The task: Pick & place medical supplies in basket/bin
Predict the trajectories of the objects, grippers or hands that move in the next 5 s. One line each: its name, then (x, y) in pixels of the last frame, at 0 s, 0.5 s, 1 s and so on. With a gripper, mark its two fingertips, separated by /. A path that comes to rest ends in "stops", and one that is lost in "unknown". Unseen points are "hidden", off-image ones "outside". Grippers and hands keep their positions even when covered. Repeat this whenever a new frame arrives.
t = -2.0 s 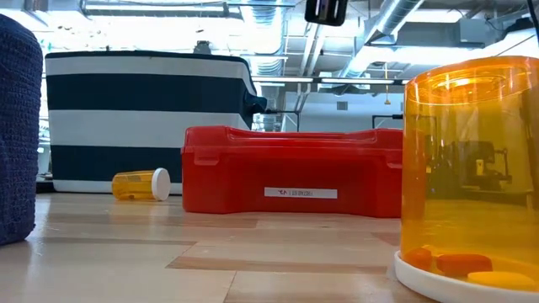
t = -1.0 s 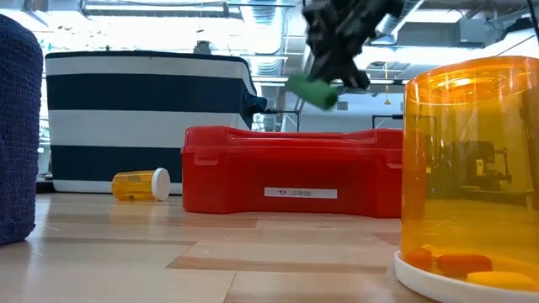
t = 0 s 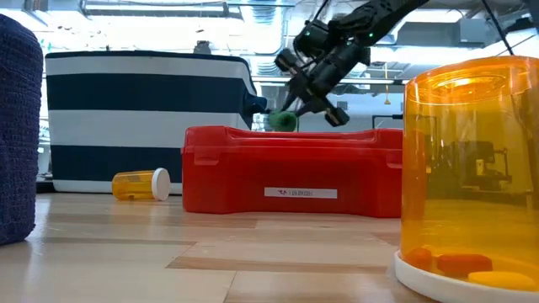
green bandage roll: (282, 121) (269, 134) hidden hidden hidden hidden hidden hidden hidden hidden hidden
robot's right gripper: (279, 117)/(284, 122) (266, 134)/(271, 139) (268, 137)/(278, 145) (262, 130)/(284, 149) (321, 111)/(342, 121) (350, 146)/(362, 150) (345, 162)/(354, 167) (338, 171)/(349, 176) (338, 180)/(347, 184) (342, 182)/(345, 184) (346, 178)/(346, 178)

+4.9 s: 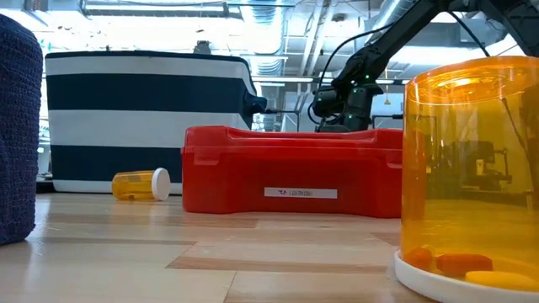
red bandage roll: hidden (324, 134) (310, 132) (291, 130) hidden hidden hidden hidden hidden hidden hidden
robot's right gripper: (345, 181)/(346, 181) (343, 144)/(343, 144) (324, 102)/(324, 102) (301, 104)/(301, 104) (279, 139)/(279, 139) (288, 144)/(288, 144) (288, 148)/(288, 148) (268, 140)/(278, 146) (265, 136)/(281, 145) (278, 39)/(290, 54) outside/(321, 3)

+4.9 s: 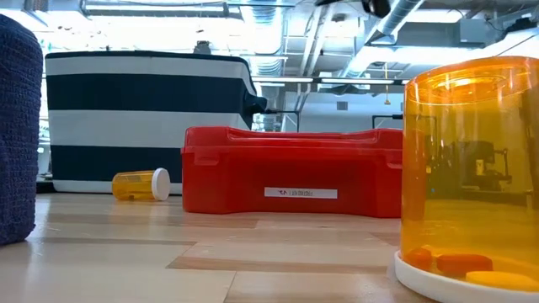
dark blue bandage roll: (15, 129) (15, 129) (15, 129) (24, 130) (116, 102) (208, 73) (286, 55) (307, 81) (311, 114) (315, 135) hidden
robot's left gripper: outside outside outside (24, 51)/outside (42, 57)/(39, 56) outside (284, 35)/(284, 35) (310, 56)/(311, 56) (312, 96)/(312, 96) (316, 114)/(318, 115) (314, 108)/(327, 109)
robot's right gripper: outside/(316, 6) outside outside outside outside/(326, 3) outside/(338, 4) outside/(369, 2) outside outside outside outside

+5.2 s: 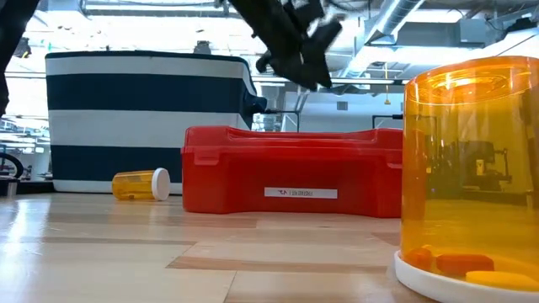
robot's left gripper: (314, 86)/(327, 84) (273, 4)/outside outside outside outside outside outside outside outside outside outside

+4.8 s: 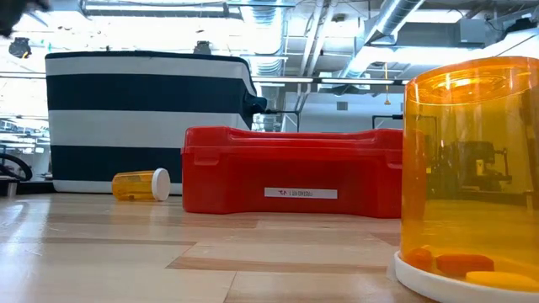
robot's left gripper: outside (119, 32)/outside outside outside outside outside outside outside outside outside outside

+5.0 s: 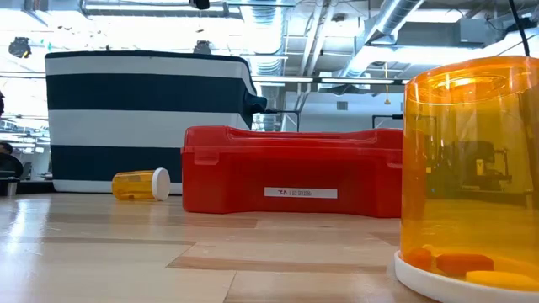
orange pill bottle: hidden hidden hidden hidden hidden hidden hidden hidden (354, 58) (375, 90) hidden
robot's right gripper: outside outside outside outside outside outside outside (314, 4)/outside (354, 50)/(362, 40) (384, 107)/(392, 100) (410, 144)/(419, 137)

